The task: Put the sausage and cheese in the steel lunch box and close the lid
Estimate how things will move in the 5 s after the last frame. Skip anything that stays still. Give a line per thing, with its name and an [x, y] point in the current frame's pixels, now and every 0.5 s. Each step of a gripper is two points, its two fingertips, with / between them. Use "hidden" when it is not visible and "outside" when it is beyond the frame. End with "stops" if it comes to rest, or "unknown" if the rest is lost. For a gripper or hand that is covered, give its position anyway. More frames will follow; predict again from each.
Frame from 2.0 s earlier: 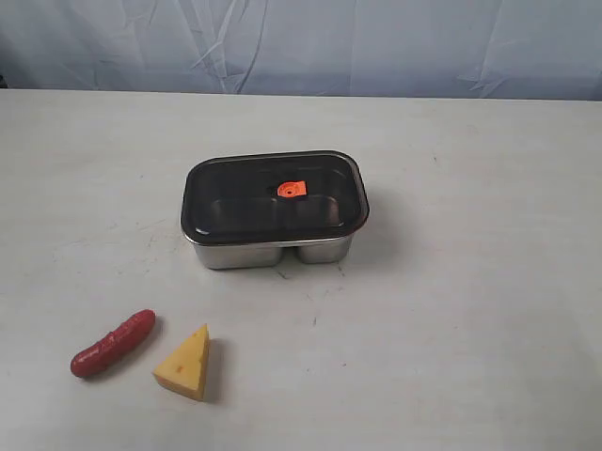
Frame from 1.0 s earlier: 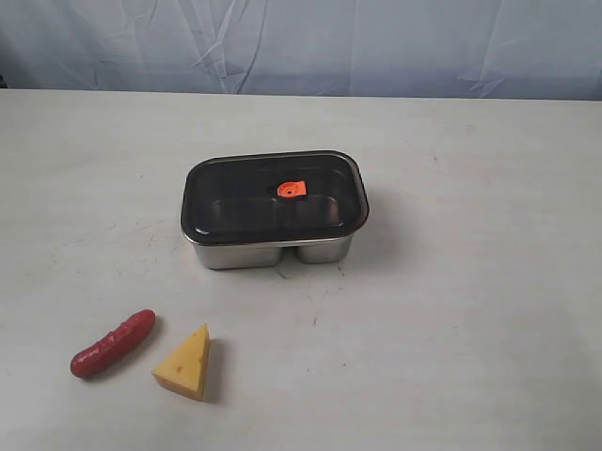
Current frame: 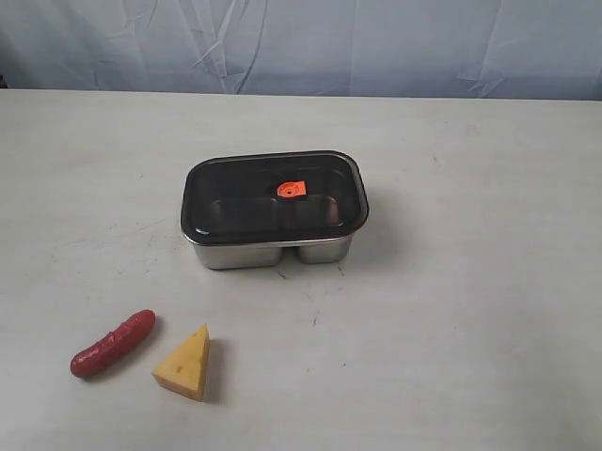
dark translucent lid with orange valve: [275, 197] [275, 197] [275, 197] [275, 197] [274, 197] [271, 196] [267, 194] [264, 197] [264, 201] [263, 203] [258, 204]
steel two-compartment lunch box: [275, 210] [275, 210] [275, 210] [275, 210] [274, 210] [272, 210] [270, 210] [266, 214] [266, 215] [264, 215] [260, 216]
robot's right gripper: outside [567, 36]/[583, 59] [383, 153]/[399, 183] [353, 178]/[372, 205] [340, 182]/[359, 209] [338, 172]/[356, 199] [337, 168]/[355, 195] [335, 186]/[353, 212] [342, 187]/[361, 210] [342, 194]/[362, 216] [322, 206]/[344, 226]

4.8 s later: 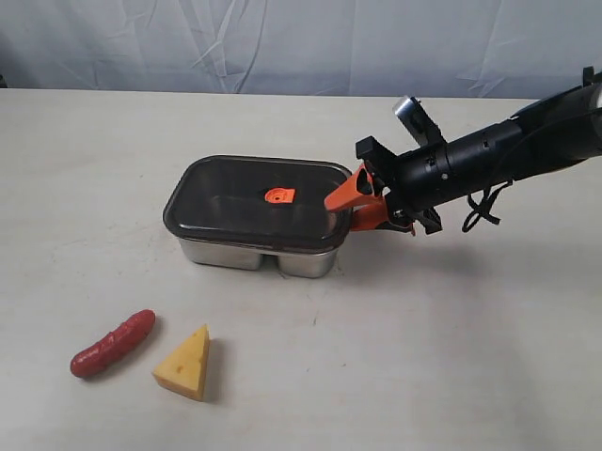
dark translucent lid with orange valve: [260, 203] [256, 205] [250, 200] [247, 197] [253, 180] [262, 160] [268, 143] [328, 83] [483, 149] [490, 217] [455, 277]
steel two-compartment lunch box: [262, 215] [258, 217] [253, 217] [251, 215] [260, 211] [273, 206] [283, 203] stops
robot's right gripper: [322, 206]/[345, 226] [319, 207]/[341, 228] [315, 203]/[336, 225] [309, 189]/[328, 214] [308, 199]/[318, 208] [306, 164]/[315, 172] [322, 121]/[330, 128] [345, 63]/[355, 66] [563, 107]/[579, 97] [570, 231]/[583, 219] [417, 308]/[427, 293]

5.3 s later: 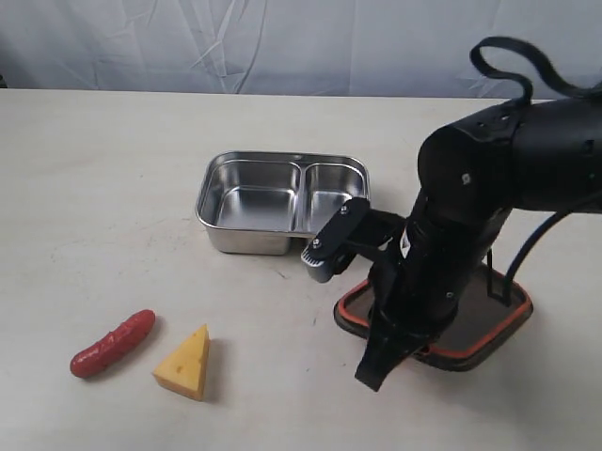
dark translucent lid with orange valve: [434, 313] [423, 320] [419, 322] stops
red sausage: [114, 345] [114, 345] [114, 345] [114, 345] [114, 345] [114, 345] [119, 319] [133, 256] [201, 153] [248, 177] [270, 208]
robot's left gripper: outside outside outside [63, 303]/[78, 312] [85, 309]/[114, 333] [100, 347]/[127, 370] [103, 353]/[124, 368] [127, 268]/[150, 282] [202, 151]/[224, 162] [244, 171]/[267, 181] [244, 189]/[272, 201]
robot's right gripper: [387, 363]/[397, 347] [375, 363]/[397, 331] [406, 231]/[437, 200] [416, 225]/[446, 193] [420, 228]/[450, 196] [420, 228]/[450, 196] [420, 228]/[450, 196] [427, 224]/[457, 192] [417, 210]/[448, 178] [450, 220]/[484, 189] [467, 225]/[502, 194]

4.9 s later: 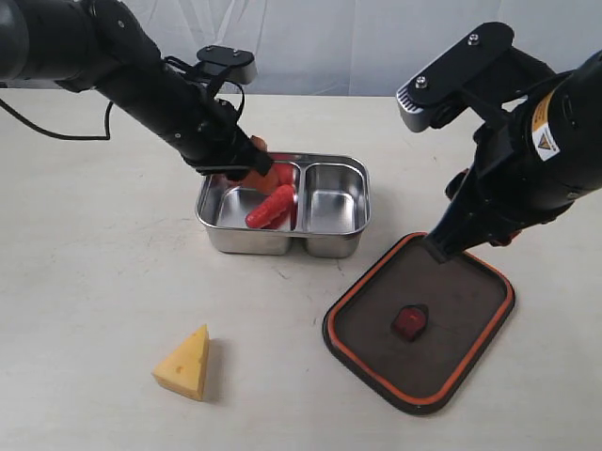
yellow cheese wedge: [185, 366] [185, 366] [185, 366] [185, 366] [185, 366] [170, 375] [182, 338] [269, 163] [320, 171] [332, 206] [327, 210]
robot's left gripper: [246, 172]/[278, 187] [196, 241]/[197, 241] [197, 340]/[198, 340] [172, 308]/[213, 335] [177, 334]/[219, 358] [171, 367]/[208, 387] [167, 371]/[198, 389] [267, 142]/[298, 158] [327, 153]/[354, 165] [333, 170]/[365, 185] [344, 187]/[348, 189]
robot's right gripper: [454, 222]/[489, 192] [512, 204]/[554, 175] [511, 188]/[556, 163] [506, 184]/[551, 159] [503, 181]/[549, 158] [502, 180]/[547, 157] [507, 171]/[555, 148] [583, 139]/outside outside outside outside

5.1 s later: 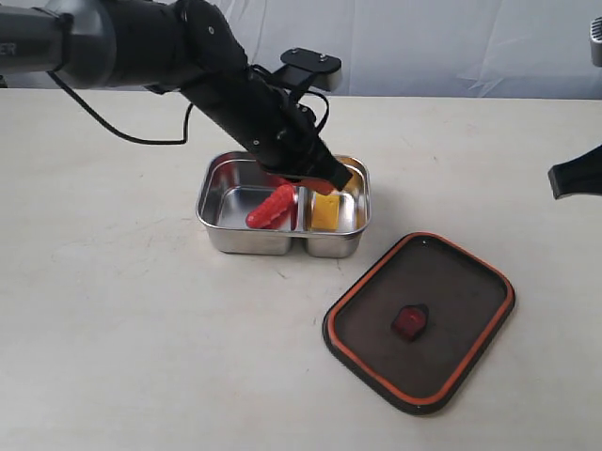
dark translucent lid with orange valve: [419, 322] [419, 322] [419, 322] [419, 322] [419, 322] [426, 331] [437, 300] [415, 255] [382, 235] [356, 224] [344, 217]
robot's left gripper: [336, 188]/[336, 188] [264, 171]/[264, 171] [199, 195]/[199, 196] [178, 233]/[179, 233] [178, 233]/[179, 233] [187, 234]/[188, 235] [175, 256]/[210, 289] [221, 219]/[262, 241] [249, 213]/[290, 232] [267, 220]/[307, 237] [294, 222]/[333, 235]
robot's right gripper: outside [582, 195]/outside [532, 249]/[571, 248] [485, 266]/[520, 268] [489, 291]/[523, 292] [501, 299]/[514, 299] [516, 259]/[520, 259] [510, 194]/[514, 194] [453, 178]/[457, 178] [430, 167]/[433, 167] [420, 161]/[423, 162]

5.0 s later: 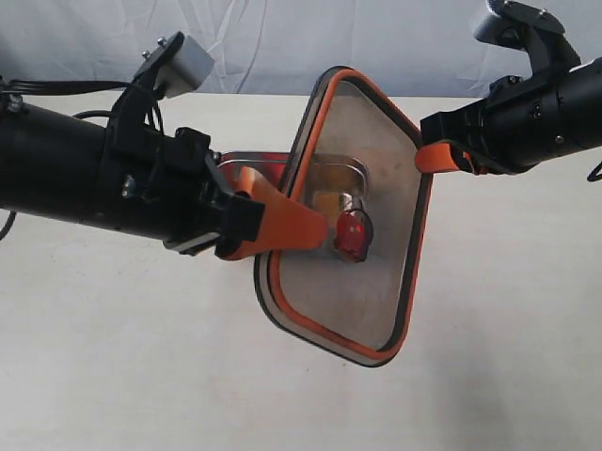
dark translucent lid with orange valve: [344, 217] [329, 199] [312, 166] [272, 111] [280, 143] [292, 161] [297, 170] [297, 186] [297, 200] stops
robot's left gripper: [294, 222]/[333, 235] [299, 212]/[310, 215] [286, 182]/[297, 188] [219, 89]/[229, 102] [232, 127]/[232, 142] [247, 144]/[247, 158] [253, 177]/[252, 195] [239, 191]/[238, 234] [247, 180]/[251, 231] [240, 202]/[245, 251] [250, 193]/[258, 242]
robot's right gripper: [420, 161]/[423, 162] [420, 159]/[422, 159] [409, 159]/[444, 159] [478, 102]/[522, 108] [484, 113]/[529, 116] [486, 115]/[531, 117] [487, 115]/[532, 117] [486, 117]/[531, 120] stops

